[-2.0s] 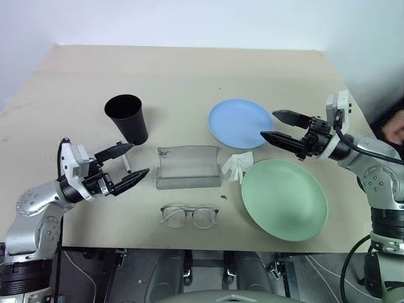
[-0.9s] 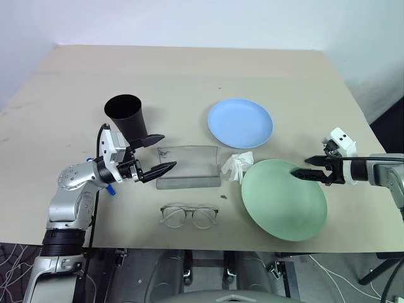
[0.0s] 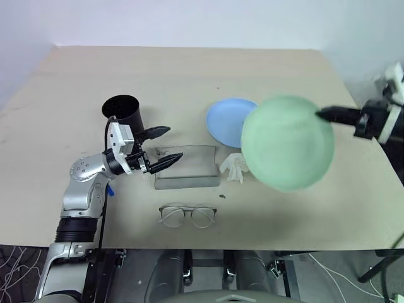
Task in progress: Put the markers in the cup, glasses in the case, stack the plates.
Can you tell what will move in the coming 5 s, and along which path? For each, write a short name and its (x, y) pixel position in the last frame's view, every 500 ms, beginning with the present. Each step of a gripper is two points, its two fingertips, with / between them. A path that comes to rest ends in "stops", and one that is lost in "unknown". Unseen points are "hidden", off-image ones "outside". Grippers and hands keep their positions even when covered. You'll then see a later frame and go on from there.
green plate: (288, 143) (243, 109) (236, 120) stops
crumpled white tissue: (236, 167) (236, 167) (236, 167) (236, 167) (236, 167) (236, 160) (235, 153) (238, 102) (230, 121) stops
left gripper: (170, 128)/(183, 153) (165, 129)/(179, 154) (158, 129)/(174, 154) (151, 129)/(169, 153) (152, 126)/(169, 151) (152, 125)/(169, 150) (151, 124)/(168, 149) (149, 125)/(167, 148) (145, 128)/(163, 151) (144, 125)/(163, 149) (148, 128)/(165, 151)
right gripper: (319, 112)/(315, 114) (273, 93)/(271, 95) (259, 104)/(257, 107) (263, 97)/(251, 114) (250, 145)/(242, 164) (248, 149)/(243, 161) (246, 153)/(244, 158) (246, 104)/(243, 108) (237, 100)/(226, 117) (208, 164)/(207, 183) (196, 199)/(198, 220)

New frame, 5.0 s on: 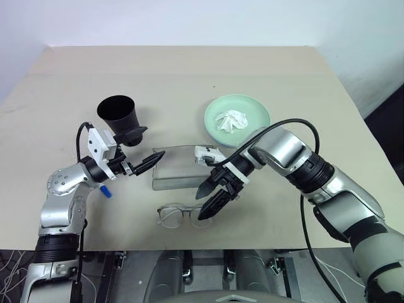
thin-framed eyeglasses: (187, 217) (187, 217) (185, 219) (183, 205) (178, 169) (181, 170) (185, 177) (187, 180) (187, 180) (187, 180) hidden
grey glasses case: (186, 167) (186, 167) (183, 167) (182, 167) (182, 167) (182, 167) (183, 170) (184, 171) (184, 171) (184, 172) (181, 179)
left gripper: (148, 128)/(165, 151) (150, 129)/(167, 152) (150, 129)/(167, 152) (142, 132)/(160, 155) (122, 141)/(143, 163) (108, 144)/(132, 165) (110, 140)/(134, 161) (112, 138)/(136, 159) stops
right gripper: (196, 199)/(198, 220) (188, 209)/(190, 231) (183, 213)/(184, 224) (181, 199)/(181, 204) (176, 164)/(177, 168) (179, 166)/(181, 171) (181, 167)/(187, 178) (178, 154)/(182, 172) (172, 131)/(171, 139) (178, 142)/(178, 144) (183, 162)/(183, 166)

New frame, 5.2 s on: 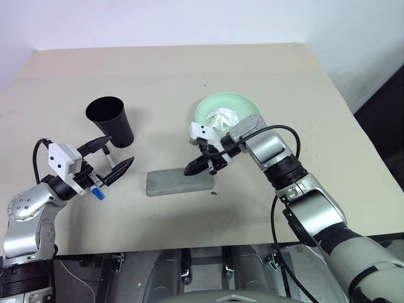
blue-capped marker: (97, 179) (96, 179) (94, 179) (89, 183) (74, 186) (30, 127) (73, 52) (106, 68) (110, 86) (115, 108) (116, 113)
left gripper: (112, 137)/(134, 157) (101, 152)/(122, 163) (88, 171)/(107, 172) (80, 184)/(92, 179) (70, 181)/(75, 179) (22, 114)/(30, 112) (66, 36)/(75, 38) (101, 53)/(110, 56) (105, 73)/(114, 75) (95, 71)/(121, 80) (70, 85)/(101, 94)
right gripper: (185, 170)/(184, 175) (185, 160)/(185, 164) (187, 147)/(186, 151) (188, 139)/(188, 142) (190, 140)/(190, 143) (189, 136)/(188, 139) (191, 126)/(190, 129) (201, 124)/(201, 128) (206, 123)/(205, 126) (205, 122)/(205, 126) (202, 115)/(201, 118)

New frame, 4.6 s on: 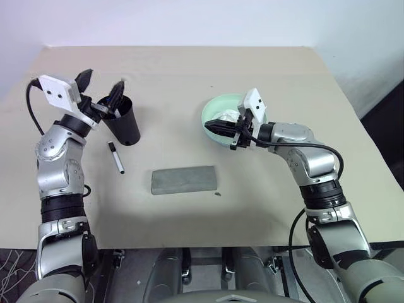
black-capped marker: (116, 158) (116, 158) (116, 158) (116, 158) (116, 158) (116, 158) (116, 158) hidden (38, 45) (78, 53) (104, 74)
left gripper: (92, 69)/(123, 80) (64, 89)/(96, 97) (48, 112)/(80, 117) (57, 139)/(87, 141) (75, 155)/(100, 155) (90, 156)/(109, 154) (106, 157)/(118, 153) (80, 138)/(85, 138) (40, 52)/(47, 52) (73, 41)/(81, 42) (101, 65)/(108, 66)
right gripper: (205, 122)/(205, 126) (201, 113)/(200, 116) (199, 107)/(198, 110) (199, 107)/(199, 110) (203, 108)/(202, 111) (205, 110)/(204, 113) (208, 112)/(207, 114) (209, 110)/(208, 113) (207, 110)/(206, 113) (217, 104)/(209, 124) (226, 97)/(215, 121)

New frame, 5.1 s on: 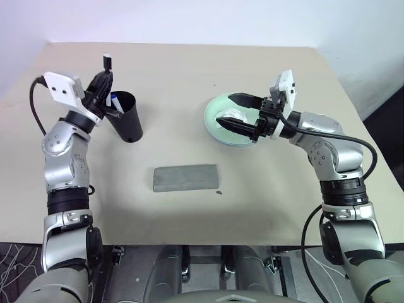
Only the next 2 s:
left gripper: (105, 71)/(112, 72) (103, 76)/(110, 78) (106, 76)/(113, 77) (106, 75)/(116, 77) (95, 70)/(123, 79)
right gripper: (228, 96)/(216, 119) (234, 92)/(219, 112) stops

